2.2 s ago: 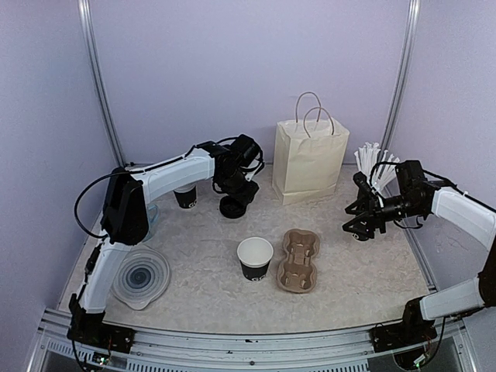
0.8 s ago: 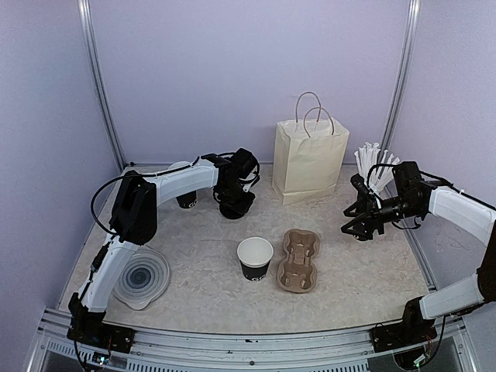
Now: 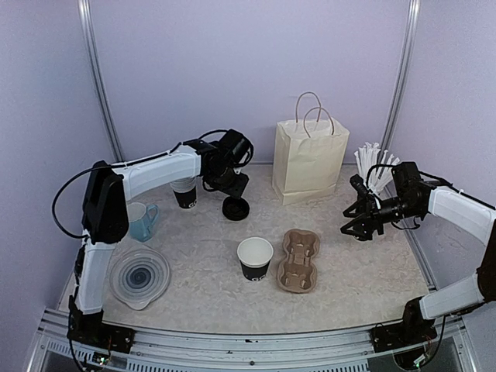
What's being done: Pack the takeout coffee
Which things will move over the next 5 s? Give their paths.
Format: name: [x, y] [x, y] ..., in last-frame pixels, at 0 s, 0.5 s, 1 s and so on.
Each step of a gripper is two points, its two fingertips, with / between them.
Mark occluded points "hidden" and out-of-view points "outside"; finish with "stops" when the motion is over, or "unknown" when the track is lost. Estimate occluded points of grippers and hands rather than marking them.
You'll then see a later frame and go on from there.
black plastic lid: [236, 208] [236, 208] [235, 207] [245, 185] [255, 161] [271, 163] [270, 146] [270, 146] [271, 147] [274, 164] [264, 207]
robot's left gripper: [226, 187]/[241, 193] [221, 194]/[233, 197] [221, 201]/[228, 202] [223, 199]/[226, 200] [246, 159]/[249, 159] [268, 165]/[269, 164] [270, 148]/[270, 147] [270, 149]/[270, 147] [273, 150]/[273, 149] [254, 169]/[266, 164] [200, 187]/[218, 186]
robot's right gripper: [342, 230]/[344, 215] [342, 231]/[344, 215] [341, 231]/[344, 215] [341, 231]/[344, 215] [342, 195]/[342, 176] [307, 174]/[302, 144] [277, 173]/[277, 145] [276, 164]/[276, 140] [273, 159]/[273, 141] [275, 176]/[276, 156] [270, 219]/[264, 196]

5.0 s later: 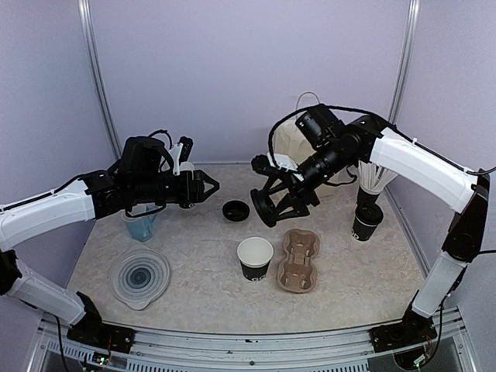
black plastic lid: [263, 208] [257, 238] [260, 243] [259, 246] [256, 246] [255, 245] [255, 246] [256, 247] [255, 249] stops
robot's left gripper: [200, 187]/[218, 186] [194, 193]/[212, 192] [192, 197]/[210, 195] [192, 197]/[210, 195] [188, 198]/[206, 196] [187, 200]/[205, 198] [187, 200]/[205, 198] [187, 200]/[205, 198] [187, 201]/[204, 198] [191, 211]/[207, 207] [221, 243]/[235, 239]
robot's right gripper: [270, 219]/[264, 196] [263, 249]/[257, 227] [266, 253]/[260, 233] [264, 257]/[259, 236] [263, 257]/[256, 236] [260, 255]/[254, 233] [260, 257]/[253, 234] [263, 258]/[256, 235] [262, 261]/[254, 235] [259, 253]/[251, 227] [285, 242]/[287, 227]

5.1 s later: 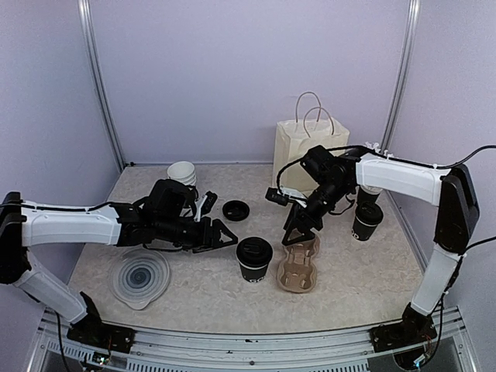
robot's left gripper: [223, 244]/[236, 240] [230, 245]/[242, 242] [232, 246]/[244, 243] [233, 242]/[242, 240] [236, 242]/[242, 240] [237, 241]/[244, 240] [226, 242]/[242, 239] [215, 246]/[224, 242] [222, 252]/[229, 248] [225, 256]/[231, 253] [227, 255]/[233, 252]
robot's right gripper: [284, 244]/[286, 230] [272, 244]/[274, 237] [271, 245]/[272, 238] [269, 249]/[271, 243] [267, 253]/[269, 247] [266, 253]/[269, 247] [269, 242]/[272, 234] [268, 243]/[271, 236] [264, 247]/[266, 242] [262, 248]/[264, 244] [264, 252]/[267, 247]

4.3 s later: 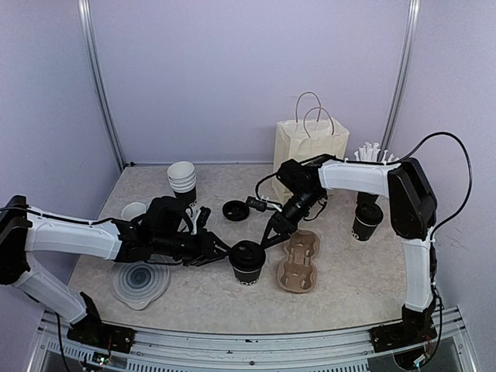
black plastic lid: [247, 254] [249, 254] [250, 254] [252, 254] [254, 255] [255, 255] [257, 255] [259, 253] stops
black paper coffee cup: [247, 263] [249, 263] [250, 263] [252, 263] [254, 264] [255, 265] [257, 264] [259, 262] stops
robot's left gripper: [225, 255]/[231, 251] [227, 255]/[233, 253] [223, 255]/[232, 252] [227, 256]/[237, 253] [232, 263]/[241, 260] [236, 265]/[243, 264] [241, 272]/[248, 271] [241, 265]/[252, 265] [232, 241]/[247, 241] [238, 231]/[252, 229] [247, 247]/[258, 245]
robot's right gripper: [262, 248]/[265, 243] [262, 252]/[265, 248] [271, 249]/[273, 244] [268, 245]/[270, 241] [266, 248]/[269, 244] [266, 248]/[268, 245] [265, 247]/[268, 245] [268, 242]/[271, 237] [277, 237]/[278, 226] [273, 257]/[275, 236] [270, 260]/[272, 239]

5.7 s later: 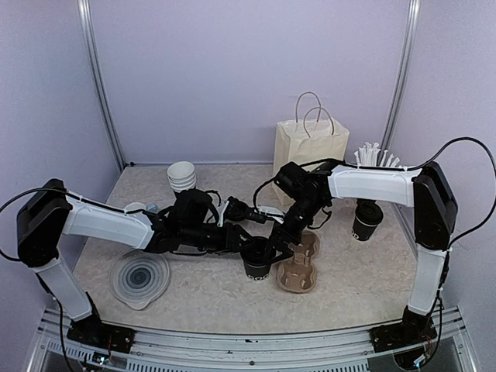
black plastic lid: [257, 250] [267, 249] [275, 249] [274, 254] [282, 240] [287, 240] [288, 229] [288, 199] [291, 197] [291, 195] [308, 193]
black paper coffee cup: [257, 260] [257, 254] [256, 249] [255, 251] [264, 240] [269, 244] [271, 236] [275, 211] [279, 211] [279, 210] [297, 208]
robot's left gripper: [247, 247]/[256, 245] [245, 244]/[258, 242] [240, 208]/[255, 206] [237, 226]/[252, 240] [256, 232]/[264, 252] [258, 237]/[266, 258] [255, 240]/[263, 256] [260, 209]/[271, 226] [264, 210]/[275, 227] [265, 209]/[277, 226] [261, 203]/[282, 228]
robot's right gripper: [266, 263]/[272, 246] [268, 258]/[273, 238] [274, 244]/[275, 220] [277, 243]/[276, 218] [291, 248]/[289, 221] [292, 248]/[290, 222] [297, 236]/[297, 212] [292, 206]/[289, 186] [290, 203]/[285, 188] [291, 212]/[286, 199] [297, 204]/[294, 191]

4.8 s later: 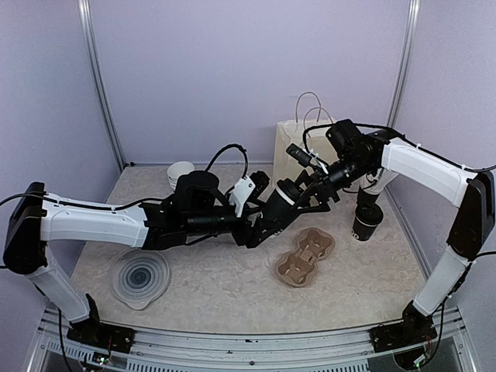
black plastic lid: [291, 192] [336, 194] [365, 211] [376, 230] [372, 232] stops
black paper coffee cup: [280, 208] [325, 208] [358, 222] [372, 239] [369, 241] stops
cream paper bag with handles: [309, 160] [309, 160] [309, 160] [309, 160] [309, 160] [309, 160] [309, 160] [309, 160] [302, 162] [296, 173] [292, 188]
robot's left gripper: [266, 207]/[281, 226] [234, 195]/[262, 215] [232, 183]/[259, 194] [221, 178]/[252, 183] [221, 185]/[250, 191] [232, 188]/[258, 197] [232, 187]/[255, 195] [220, 191]/[243, 198] [211, 193]/[235, 199] [199, 186]/[223, 189] [194, 179]/[217, 180]
robot's right gripper: [292, 211]/[287, 198] [328, 199]/[334, 184] [366, 238]/[378, 221] [370, 246]/[383, 230] [368, 243]/[381, 226] [370, 198]/[381, 182] [337, 132]/[348, 119] [323, 128]/[331, 122] [307, 129]/[307, 129] [295, 153]/[295, 153] [298, 175]/[298, 175]

